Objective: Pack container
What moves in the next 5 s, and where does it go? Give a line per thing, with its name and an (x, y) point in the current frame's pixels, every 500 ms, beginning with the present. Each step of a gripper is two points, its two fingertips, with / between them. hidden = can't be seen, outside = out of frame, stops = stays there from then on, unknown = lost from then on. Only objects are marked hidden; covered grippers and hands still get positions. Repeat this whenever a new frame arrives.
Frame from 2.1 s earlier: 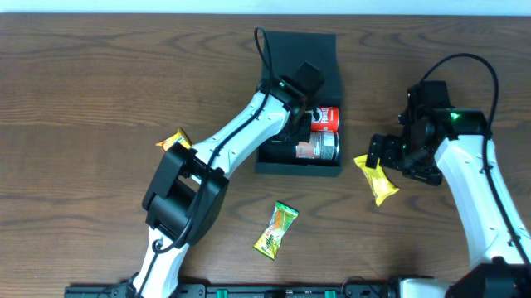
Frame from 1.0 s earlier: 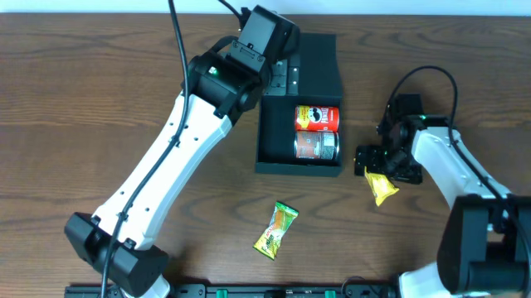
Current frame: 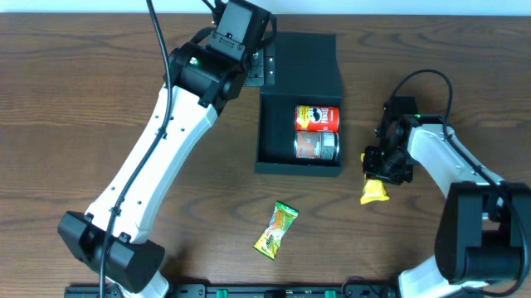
long yellow snack bar: (373, 177) (370, 173) (366, 154) (365, 135) (362, 139) (362, 139) (362, 139) (362, 139) (363, 140) (366, 131) (351, 99)
right gripper: (367, 172)/(381, 175) (365, 167)/(379, 171) (364, 150)/(377, 153) (363, 130)/(377, 134) (358, 132)/(377, 136) (359, 140)/(379, 144) (355, 142)/(375, 147) (353, 143)/(372, 147) (353, 144)/(370, 148) (356, 132)/(372, 137) (344, 102)/(359, 106)

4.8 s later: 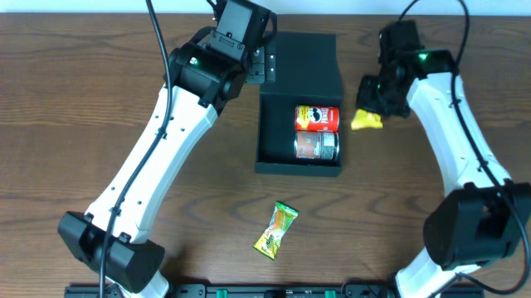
long yellow snack bar: (366, 103) (328, 94) (295, 105) (286, 120) (286, 129) (283, 140) stops
left gripper: (244, 77)/(271, 79) (233, 74)/(261, 73) (207, 65)/(236, 60) (207, 65)/(236, 60) (207, 65)/(236, 60) (207, 66)/(236, 62) (175, 86)/(202, 82) (183, 131)/(209, 134) (240, 187)/(262, 199) (258, 209)/(279, 222) (263, 223)/(284, 233)
right gripper: (358, 104)/(373, 109) (324, 98)/(338, 101) (292, 109)/(305, 110) (281, 118)/(295, 119) (279, 125)/(293, 126) (280, 126)/(298, 127) (304, 84)/(327, 85) (340, 67)/(366, 69) (352, 72)/(378, 73) stops

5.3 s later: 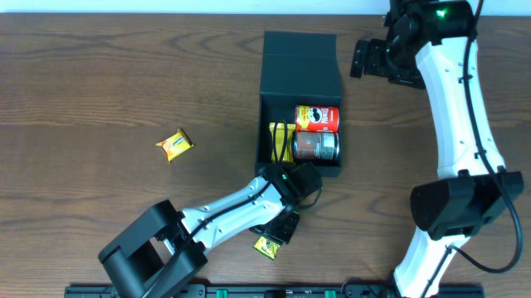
green snack bar: (275, 230) (280, 230) (281, 229) (278, 227) (275, 226) (275, 226) (275, 227) (274, 229) (265, 223) (261, 212) (263, 210)
left gripper: (265, 231)/(287, 240) (271, 231)/(289, 238) (273, 230)/(289, 237) (268, 224)/(286, 230) (263, 217)/(285, 225) (270, 223)/(294, 232) (271, 225)/(293, 233) (270, 225)/(289, 232) (260, 218)/(278, 223) (245, 207)/(266, 210) (228, 200)/(253, 201)

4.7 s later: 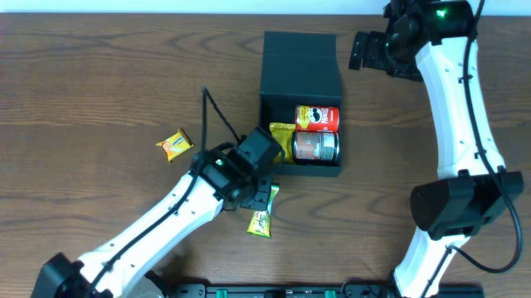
green snack bar: (263, 210) (263, 210) (263, 210) (263, 210) (263, 210) (263, 210) (264, 210) (262, 206) (260, 200) (257, 190) (285, 133)
left gripper: (241, 204)/(264, 208) (220, 197)/(245, 196) (192, 196)/(218, 190) (185, 185)/(210, 178) (182, 184)/(208, 177) (182, 184)/(207, 176) (181, 184)/(206, 176) (180, 183)/(205, 176) (179, 183)/(205, 175) (178, 182)/(204, 174) (179, 174)/(205, 167)
right gripper: (353, 68)/(378, 70) (355, 97)/(381, 96) (332, 165)/(357, 167) (274, 206)/(298, 210) (256, 212)/(279, 218) (251, 213)/(274, 220) (254, 210)/(272, 216) (253, 206)/(270, 211) (250, 202)/(267, 206) (246, 195)/(265, 198) (274, 138)/(291, 143)

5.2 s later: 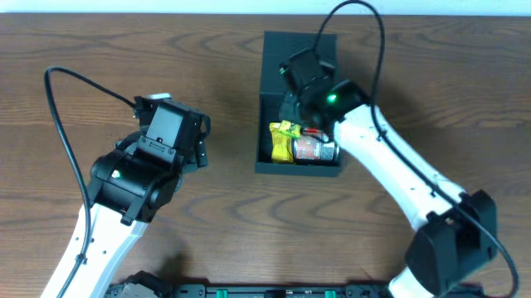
green snack bar: (296, 111) (278, 133) (269, 139) stops
left gripper: (179, 171)/(205, 164) (181, 167)/(207, 161) (182, 167)/(207, 161) (181, 167)/(207, 161) (172, 154)/(196, 148) (171, 150)/(192, 140) (177, 154)/(197, 141) (183, 161)/(201, 147) (178, 161)/(197, 148) (174, 157)/(188, 145) (169, 146)/(186, 146)
right gripper: (285, 115)/(302, 121) (269, 133)/(286, 138) (259, 144)/(277, 147) (256, 138)/(277, 141) (289, 99)/(312, 106) (318, 78)/(342, 86) (329, 79)/(353, 84) stops

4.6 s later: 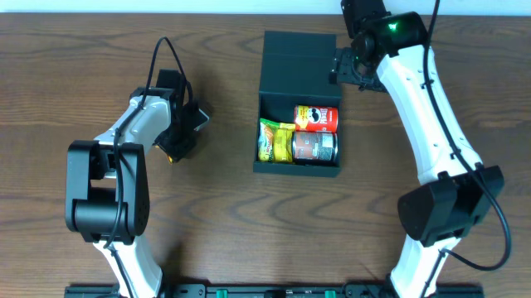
small yellow-orange snack packet: (175, 145) (174, 143) (185, 136) (219, 113) hidden hidden (275, 94) (276, 112) stops
left gripper: (174, 156)/(187, 145) (169, 145)/(186, 146) (176, 135)/(195, 142) (210, 115)/(227, 121) (234, 102)/(252, 108) (250, 105)/(267, 103) (265, 111)/(281, 100) (262, 120)/(280, 110) (260, 111)/(279, 109) (230, 78)/(247, 78) (186, 65)/(200, 52)
right gripper: (332, 81)/(356, 84) (331, 79)/(355, 83) (330, 78)/(354, 81) (329, 78)/(353, 81) (329, 78)/(353, 81) (330, 77)/(354, 81) (331, 77)/(355, 81) (334, 81)/(358, 84) (338, 80)/(361, 82) (351, 73)/(373, 79) (360, 73)/(378, 86)

